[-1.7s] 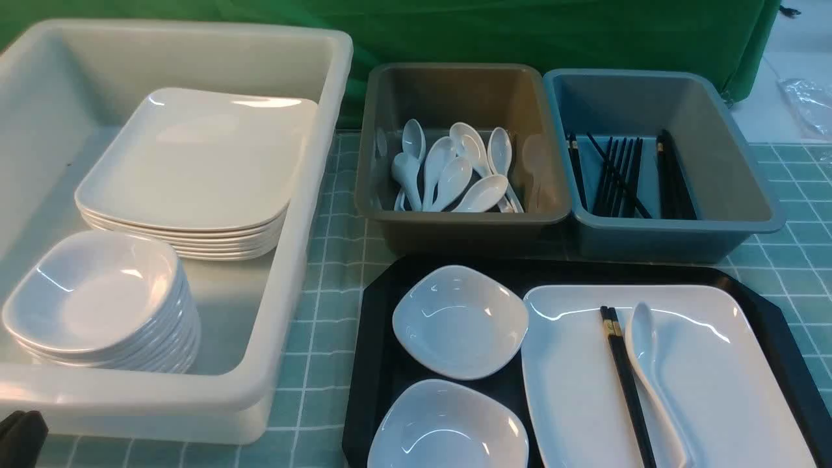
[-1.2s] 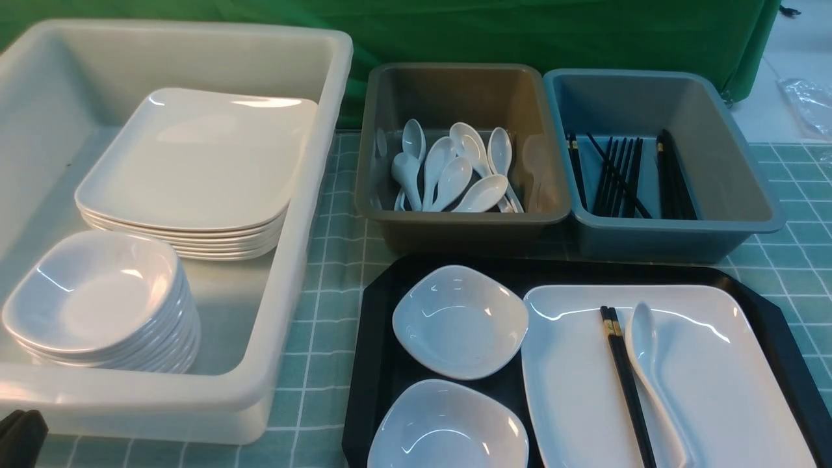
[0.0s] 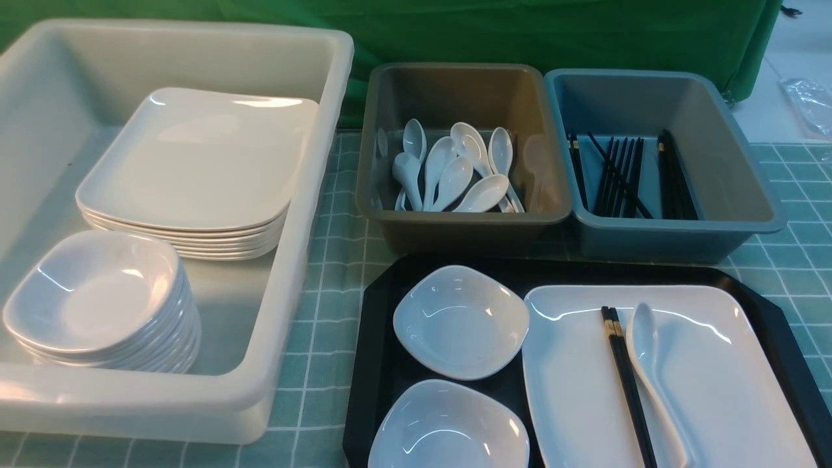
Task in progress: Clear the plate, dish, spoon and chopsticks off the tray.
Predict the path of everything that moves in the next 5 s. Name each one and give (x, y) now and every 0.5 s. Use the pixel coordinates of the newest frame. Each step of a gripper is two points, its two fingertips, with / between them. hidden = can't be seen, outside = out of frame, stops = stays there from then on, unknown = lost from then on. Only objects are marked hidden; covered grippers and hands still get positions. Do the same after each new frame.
white soup spoon: (655, 382) (655, 382) (655, 382) (655, 382) (646, 242) (526, 70) (463, 173) stops
pair of black chopsticks: (629, 391) (628, 391) (627, 391) (625, 391) (627, 391) (627, 391) (627, 391) (628, 392) (631, 376) (623, 288) (615, 199)
robot's left gripper: outside (211, 333)/(211, 333) (330, 394)/(330, 394) (322, 392)/(322, 392) (317, 390)/(318, 390) (306, 411)/(307, 412) (312, 399)/(313, 399) (315, 393)/(316, 394) (313, 396)/(314, 397) (316, 391)/(317, 391) (323, 395)/(324, 395)
robot's right gripper: outside outside (694, 395)/(732, 384) (651, 426)/(692, 414) (649, 310)/(663, 307) (516, 115)/(529, 115) (558, 141)/(573, 138) (624, 336)/(670, 329) (620, 377)/(633, 374) (667, 178)/(682, 177) (640, 60)/(657, 61)

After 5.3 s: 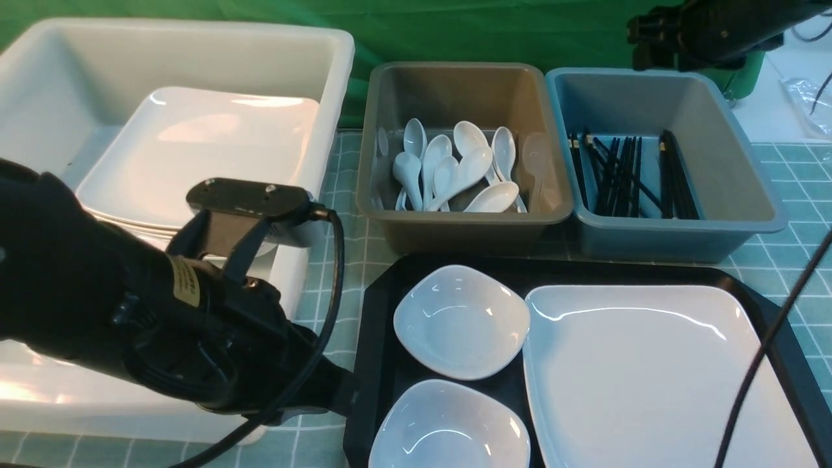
small white dish: (449, 441) (449, 441) (450, 439) (458, 436) (470, 430) (416, 374) (242, 307) (68, 239) (73, 286) (91, 286) (91, 286)
robot's left gripper: (326, 392)/(327, 392) (385, 425)/(387, 426) (404, 365)/(439, 385) (417, 408)/(434, 416) (425, 385)/(430, 386) (404, 343)/(406, 344) (143, 148)/(145, 148) outside outside (72, 170)/(105, 157) (451, 331)/(462, 338)
robot's right gripper: (636, 63)/(677, 63) (787, 146)/(790, 145) outside outside outside outside outside outside outside outside outside

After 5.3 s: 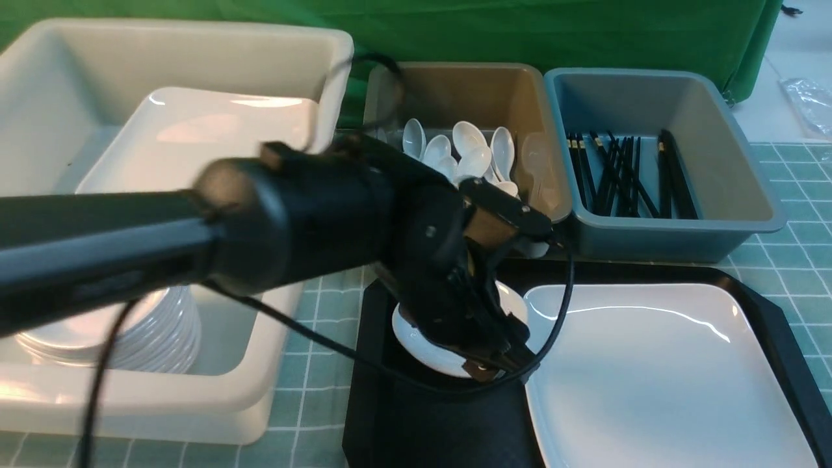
small white dish: (460, 322) (459, 321) (449, 304) (438, 300) (336, 129) (123, 214) (84, 260) (88, 276) stops
large white square plate: (660, 389) (660, 389) (660, 389) (657, 386) (655, 385) (655, 385) (655, 385) (655, 385) (655, 385) (650, 388) (636, 396)
robot's left gripper: (466, 335)/(503, 366) (456, 338)/(492, 382) (479, 344)/(489, 356) (479, 341)/(481, 343) (410, 147)/(412, 148) (92, 198)/(95, 198) (128, 251)/(139, 254) (122, 233)/(171, 252) (231, 289)/(232, 289) stops
robot's right gripper: outside outside outside outside outside outside outside outside (610, 409)/(620, 402) (540, 452)/(549, 445) (587, 379)/(598, 373)

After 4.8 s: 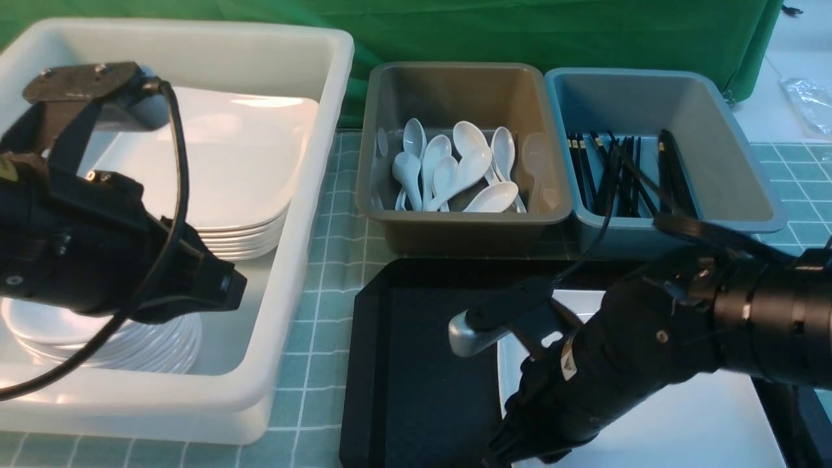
large white square plate: (634, 395) (637, 397) (640, 399) (641, 399) (641, 399) (636, 397) (595, 398) (550, 386) (558, 358) (572, 291) (499, 158)
robot's left gripper: (233, 289)/(233, 289) (235, 289)/(235, 289) (235, 281)/(236, 281) (236, 276)/(237, 276) (234, 273)/(235, 273) (233, 273)/(234, 273) (233, 273)/(234, 273) (233, 273)/(234, 273) (234, 267)/(235, 267) (233, 260)/(234, 260) (157, 225)/(158, 225)
robot's right gripper: (512, 447)/(522, 439) (749, 366)/(762, 364) (731, 450)/(772, 448) (768, 449)/(814, 448) outside outside outside (682, 418)/(693, 418) (690, 362)/(695, 363) (708, 299)/(712, 299) (681, 120)/(686, 121)

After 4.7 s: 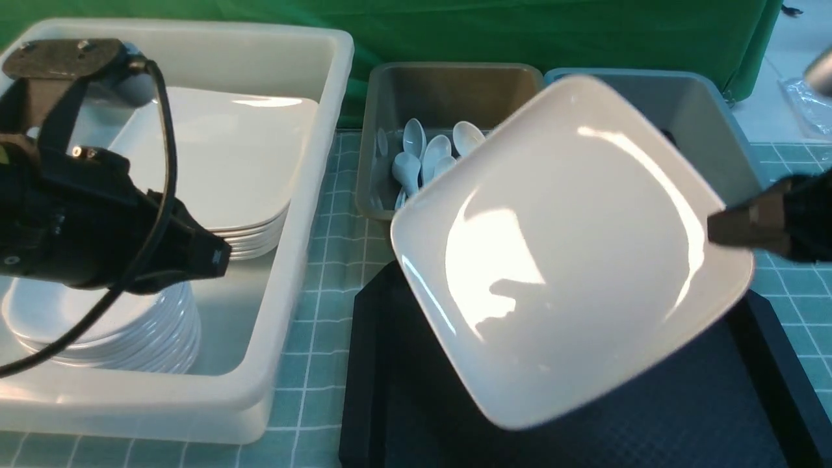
large white square plate: (572, 250) (435, 78) (292, 68) (212, 82) (208, 129) (187, 156) (190, 156) stops
robot's left gripper: (219, 256)/(220, 257) (70, 196)/(71, 196) (46, 183)/(47, 183) (32, 183)/(33, 183) (29, 184)/(30, 184) (34, 187)/(35, 186) (50, 192)/(51, 192) (51, 215)/(52, 215) (190, 122)/(191, 122) (163, 121)/(164, 121) outside
robot's right gripper: (718, 226)/(723, 226) (579, 57)/(583, 58) (360, 7)/(365, 9) (319, 106)/(324, 108) (310, 81)/(337, 95) (349, 72)/(360, 72) outside outside outside outside outside

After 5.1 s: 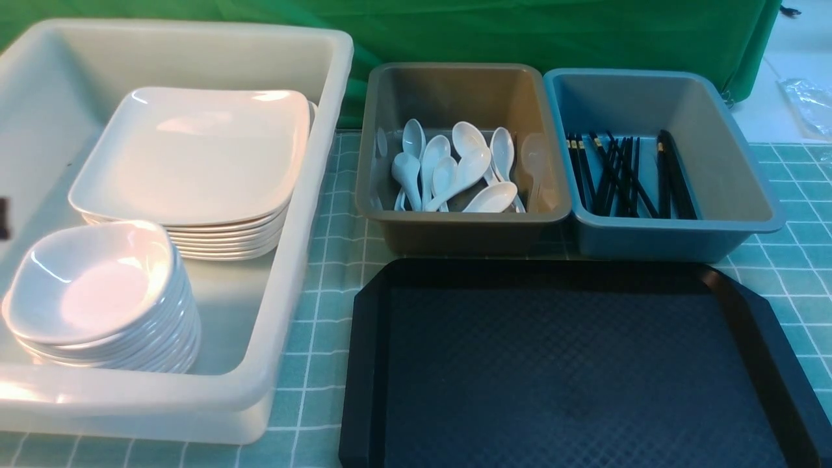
robot's left gripper: outside (43, 152)/(45, 151) (55, 220)/(56, 220) (79, 181)/(80, 181) (97, 106)/(98, 106) (39, 127)/(41, 127) outside outside outside (5, 416)/(8, 416) (5, 416)/(8, 416)

